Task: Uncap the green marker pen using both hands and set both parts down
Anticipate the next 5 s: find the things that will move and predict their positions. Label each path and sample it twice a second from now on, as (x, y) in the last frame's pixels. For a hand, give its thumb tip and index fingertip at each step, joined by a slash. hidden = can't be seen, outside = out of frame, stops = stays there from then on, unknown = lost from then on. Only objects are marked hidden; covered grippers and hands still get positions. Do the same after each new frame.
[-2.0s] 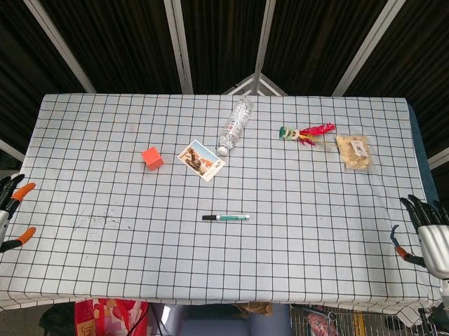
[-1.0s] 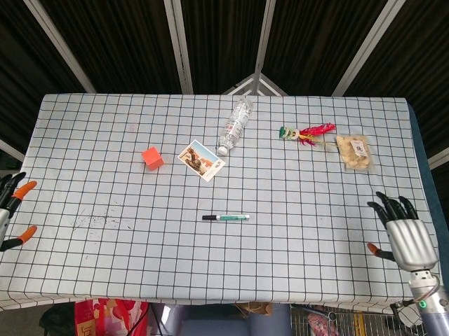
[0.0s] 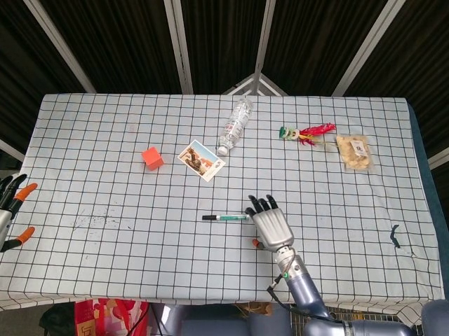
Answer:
green and white marker pen: (231, 218) (231, 218) (231, 218) (231, 218) (231, 218) (231, 220) (231, 220) (234, 216) (249, 205) (269, 193) (268, 191)
black marker cap: (209, 218) (209, 218) (209, 218) (209, 218) (209, 218) (210, 221) (210, 223) (212, 217) (225, 205) (241, 193) (238, 190)
left robot hand: (33, 228)/(37, 186) (28, 227)/(30, 184) (24, 226)/(24, 183) (21, 226)/(22, 183) (23, 226)/(23, 183) (23, 225)/(23, 182) (22, 225)/(22, 182) (23, 225)/(24, 182) (37, 221)/(39, 179) (64, 219)/(69, 178) (95, 214)/(101, 178)
right robot hand: (253, 240)/(246, 212) (235, 231)/(228, 209) (232, 225)/(227, 207) (236, 224)/(232, 208) (240, 223)/(237, 210) (240, 224)/(237, 214) (240, 223)/(238, 216) (243, 219)/(241, 212) (258, 208)/(257, 201) (279, 198)/(278, 190) (278, 196)/(277, 188)

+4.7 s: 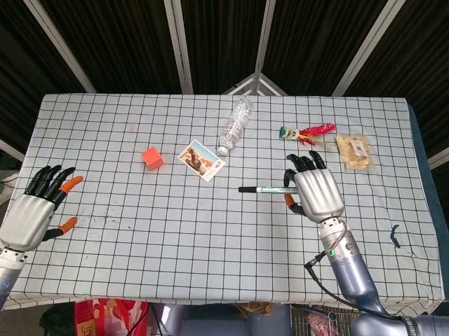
green and white marker pen: (276, 190) (262, 192) (243, 198) (228, 201) (221, 204) (217, 205) (220, 205) (222, 206) (223, 206) stops
black marker cap: (248, 190) (232, 191) (214, 198) (199, 201) (191, 205) (187, 206) (190, 206) (191, 206) (192, 206) (190, 204) (186, 202)
left robot hand: (76, 218)/(82, 178) (108, 211)/(114, 177) (155, 214)/(160, 188) (179, 216)/(183, 194) (187, 217)/(190, 197) (190, 216)/(193, 201) (190, 213)/(191, 203) (190, 210)/(190, 204) (189, 209)/(188, 204) (187, 207)/(186, 202) (183, 205)/(182, 200)
right robot hand: (287, 195)/(286, 187) (272, 197)/(272, 189) (254, 202)/(253, 194) (239, 205)/(238, 198) (231, 208)/(230, 200) (227, 209)/(226, 201) (229, 209)/(229, 201) (231, 210)/(231, 202) (233, 209)/(233, 202) (234, 209)/(234, 201) (237, 208)/(237, 200)

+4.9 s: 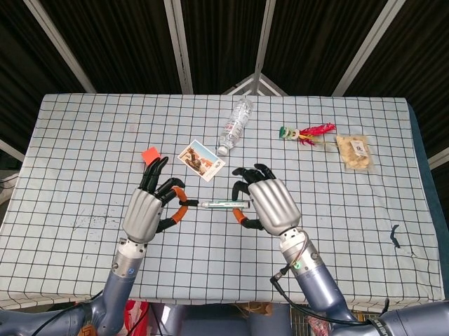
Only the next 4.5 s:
green and white marker pen: (224, 205) (241, 198) (261, 198) (268, 215) (268, 230) (260, 233) (249, 236) (250, 232) (253, 231) (254, 231)
black marker cap: (189, 203) (168, 198) (147, 201) (140, 219) (149, 223) stops
left robot hand: (186, 206)/(184, 201) (166, 201)/(164, 196) (145, 205)/(143, 200) (137, 222)/(136, 217) (146, 225)/(146, 220) (145, 226)/(151, 205) (130, 218)/(135, 194) (116, 212)/(121, 187) (110, 208)/(113, 183) (66, 197)/(68, 170)
right robot hand: (235, 209)/(235, 201) (253, 203)/(253, 194) (272, 204)/(273, 196) (280, 221)/(280, 214) (278, 235)/(279, 227) (271, 237)/(271, 230) (259, 239)/(258, 233) (261, 236)/(260, 229) (271, 241)/(265, 214) (309, 229)/(305, 196)

